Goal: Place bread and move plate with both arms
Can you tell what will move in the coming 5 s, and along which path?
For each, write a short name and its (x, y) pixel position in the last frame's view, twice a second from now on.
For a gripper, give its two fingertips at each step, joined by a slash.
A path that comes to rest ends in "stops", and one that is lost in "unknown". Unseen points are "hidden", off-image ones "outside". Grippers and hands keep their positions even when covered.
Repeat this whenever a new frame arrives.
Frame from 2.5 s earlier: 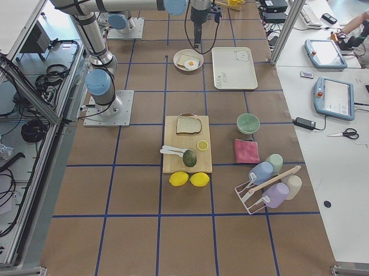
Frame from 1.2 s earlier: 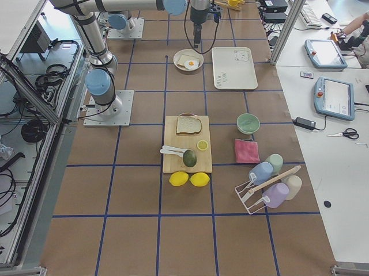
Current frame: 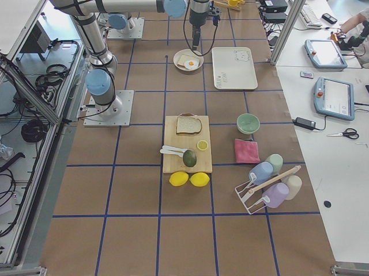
robot's right gripper: (194, 38)/(194, 50) (197, 48)/(195, 59) (202, 74)/(198, 84) (207, 92)/(202, 102) (208, 107)/(203, 116) (206, 115)/(202, 122) (204, 117)/(201, 123) (201, 119)/(198, 124) (199, 121)/(198, 122) (198, 119)/(198, 120) (200, 114)/(200, 115)

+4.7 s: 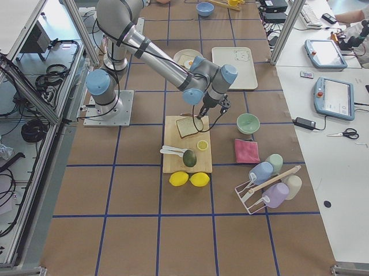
slice of bread: (189, 126) (193, 121) (195, 108) (195, 86) (194, 65) (189, 54) (189, 53) (188, 54) (186, 56) stops
robot's right gripper: (199, 118)/(198, 118) (202, 112)/(202, 112) (205, 101)/(205, 101) (205, 77)/(205, 77) (202, 57)/(202, 57) (197, 47)/(197, 47) (197, 47)/(197, 47) (196, 49)/(196, 49) (194, 52)/(194, 52) (196, 53)/(196, 53) (199, 55)/(197, 56)

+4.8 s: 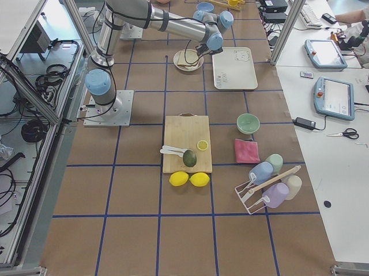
slice of bread: (188, 58) (188, 59) (187, 60) (187, 60) (187, 60) (187, 60) (187, 60) (187, 60) (189, 60) (192, 60) (196, 60)
robot's left gripper: outside outside outside outside/(193, 2) (188, 13)/(191, 18) (187, 30)/(191, 36) (185, 40)/(189, 46) (185, 46)/(189, 52) (186, 49)/(188, 52) (188, 50)/(188, 51) (192, 49)/(192, 49)
robot's right gripper: (198, 55)/(198, 55) (203, 54)/(196, 56) (208, 52)/(201, 56) (213, 50)/(208, 60) (204, 48)/(203, 59) (199, 42)/(198, 53) (199, 41)/(198, 52) (201, 41)/(200, 52) stops

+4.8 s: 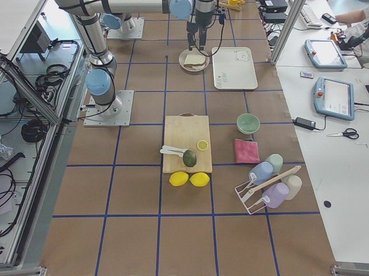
slice of bread: (194, 60) (198, 59) (205, 58) (219, 57) (231, 56) (233, 59) (234, 61) stops
round cream plate: (194, 60) (197, 59) (204, 58) (218, 56) (230, 56) (232, 59) (233, 61) stops
robot's left gripper: (191, 50)/(191, 50) (193, 49)/(193, 49) (198, 47)/(198, 48) (213, 46)/(213, 46) (224, 48)/(224, 48) (225, 51)/(225, 51) (226, 52)/(226, 52) (224, 52)/(226, 53) (220, 41)/(226, 44) (208, 25)/(214, 27) (192, 6)/(196, 11)

